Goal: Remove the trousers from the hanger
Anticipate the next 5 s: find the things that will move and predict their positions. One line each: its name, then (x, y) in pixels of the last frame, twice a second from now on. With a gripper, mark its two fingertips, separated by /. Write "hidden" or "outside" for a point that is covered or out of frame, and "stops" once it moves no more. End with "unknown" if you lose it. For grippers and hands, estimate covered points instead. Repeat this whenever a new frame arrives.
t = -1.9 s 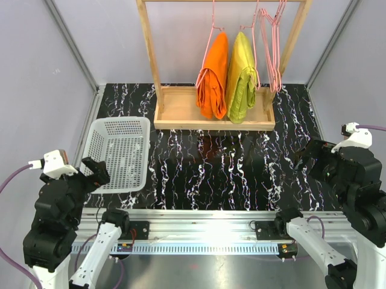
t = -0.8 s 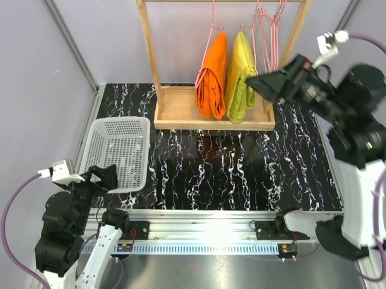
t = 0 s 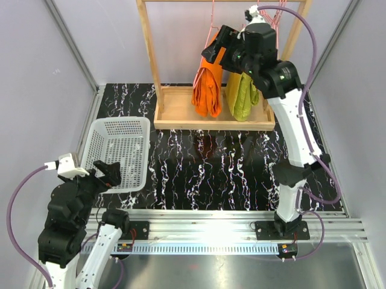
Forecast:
orange trousers: (208, 77) (213, 76) (210, 77) (212, 77) (210, 75) (211, 73) (210, 70) (215, 76) (216, 93) (217, 109) (214, 113)
pink hanger: (208, 46) (213, 46) (216, 47) (218, 46) (217, 45) (217, 43) (219, 40) (225, 47) (228, 66) (229, 83) (225, 88)
robot's left gripper: (95, 169)/(118, 162) (98, 170)/(120, 164) (97, 171)/(119, 165) (98, 174)/(121, 169) (99, 174)/(122, 169) (100, 174)/(122, 169) (100, 174)/(122, 169) (100, 174)/(122, 169) (103, 167)/(126, 164) (141, 134)/(162, 137) (183, 120)/(208, 132)
robot's right gripper: (204, 53)/(222, 60) (209, 53)/(222, 56) (216, 56)/(222, 56) (218, 52)/(218, 52) (217, 50)/(217, 50) (218, 45)/(218, 45) (219, 41)/(219, 41) (225, 48)/(225, 48) (233, 62)/(233, 62) (228, 88)/(228, 88) (225, 93)/(225, 93)

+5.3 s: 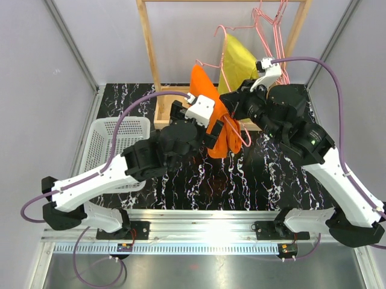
orange trousers: (213, 114) (210, 115) (206, 115) (203, 114) (203, 113) (200, 113) (196, 113) (200, 113) (203, 115) (200, 123) (200, 138)
pink hanger: (223, 90) (221, 91) (219, 92) (217, 92) (216, 92) (214, 92) (214, 93) (216, 93) (216, 95) (209, 101) (207, 113)
robot's left gripper: (188, 113)/(214, 125) (194, 114)/(220, 125) (191, 118)/(217, 128) (194, 121)/(219, 130) (189, 115)/(215, 123) (202, 117)/(204, 118) (196, 114)/(198, 115) (198, 113)/(208, 117) (205, 116)/(208, 118) (201, 121)/(203, 123) (191, 118)/(193, 119)
robot's right gripper: (222, 95)/(222, 95) (220, 97)/(220, 97) (218, 98)/(218, 98) (215, 98)/(215, 98) (215, 98)/(215, 98) (214, 99)/(214, 99) (215, 99)/(215, 99) (216, 100)/(216, 100) (217, 101)/(217, 101) (210, 110)/(210, 110) (211, 117)/(211, 117)

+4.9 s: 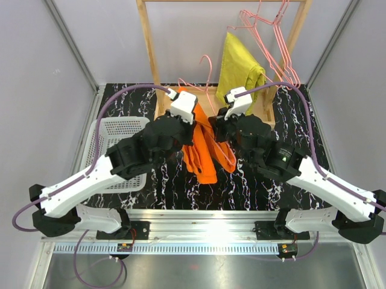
orange trousers: (202, 138) (190, 132) (171, 117) (143, 114) (122, 124) (117, 141) (116, 155) (110, 154) (100, 162) (114, 158) (118, 160)
pink hanger: (207, 113) (205, 114) (207, 117) (212, 115) (223, 105) (231, 99) (234, 100) (234, 101) (234, 103) (230, 104) (226, 104)
robot's left gripper: (193, 120)/(195, 121) (174, 108)/(176, 109) (150, 94)/(153, 94) (112, 77)/(114, 77) (103, 98)/(105, 97) (91, 122)/(93, 122) (91, 126)/(93, 126) (77, 124)/(79, 123) (77, 133)/(79, 133) (109, 126)/(110, 126) (128, 140)/(129, 140)
robot's right gripper: (211, 118)/(211, 118) (214, 119)/(214, 119) (214, 124)/(214, 124) (217, 125)/(217, 125) (231, 109)/(231, 109) (236, 108)/(236, 108) (240, 108)/(240, 108) (240, 110)/(240, 110) (240, 111)/(240, 111) (238, 113)/(238, 113) (233, 112)/(233, 112)

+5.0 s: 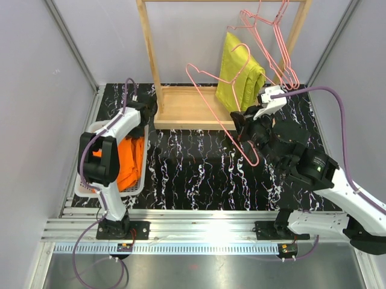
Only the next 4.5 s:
pink hanger: (226, 104) (220, 89) (217, 70) (215, 52) (213, 40) (214, 41) (216, 39) (215, 40) stops
robot's left gripper: (127, 140)/(129, 140) (120, 136)/(139, 137) (110, 118)/(134, 115) (102, 141)/(125, 137) (103, 153)/(125, 148) (103, 153)/(126, 148) (91, 152)/(116, 143) (74, 164)/(101, 155) (63, 172)/(92, 163) (68, 171)/(97, 164)
robot's right gripper: (233, 112)/(233, 112) (223, 102)/(223, 102) (220, 83)/(220, 83) (219, 63)/(219, 63) (217, 47)/(217, 47) (214, 53)/(214, 53) (210, 66)/(235, 62) (259, 102)/(287, 101) (291, 145)/(319, 147) (293, 150)/(321, 152)

